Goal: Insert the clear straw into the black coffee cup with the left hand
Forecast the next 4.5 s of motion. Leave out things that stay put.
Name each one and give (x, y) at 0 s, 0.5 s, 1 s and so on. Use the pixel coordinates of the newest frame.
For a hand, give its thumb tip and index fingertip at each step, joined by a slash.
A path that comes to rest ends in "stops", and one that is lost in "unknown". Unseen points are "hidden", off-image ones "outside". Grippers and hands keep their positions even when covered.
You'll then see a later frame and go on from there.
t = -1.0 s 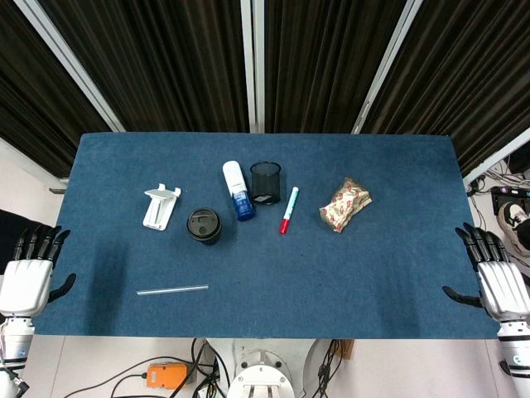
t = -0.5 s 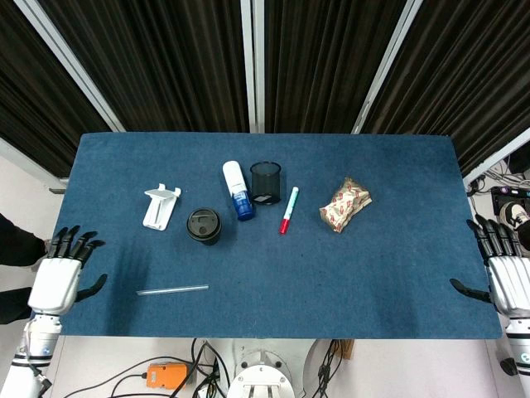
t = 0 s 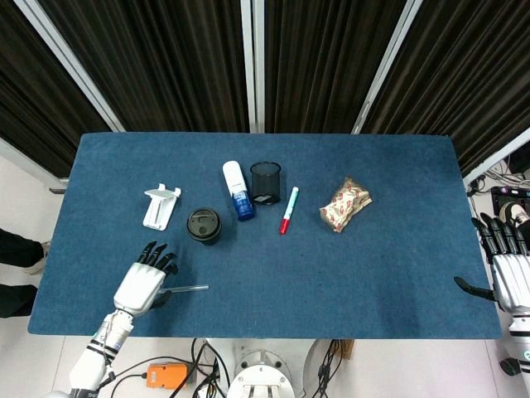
clear straw: (172, 290) (172, 290) (172, 290) (165, 283) (152, 251) (174, 203) (201, 200) (198, 207) (199, 213) (197, 224)
left robot hand: (170, 293)/(176, 271) (177, 296)/(183, 273) (177, 293)/(183, 274) (171, 286)/(175, 270) (162, 252)/(159, 241) (176, 206)/(169, 195) (203, 202)/(196, 190) (200, 209)/(194, 198) (201, 216)/(195, 205) (203, 223)/(199, 200)
right robot hand: (455, 278)/(472, 218) (453, 278)/(470, 219) (452, 279)/(469, 220) (449, 281)/(464, 222) (438, 291)/(447, 233) stops

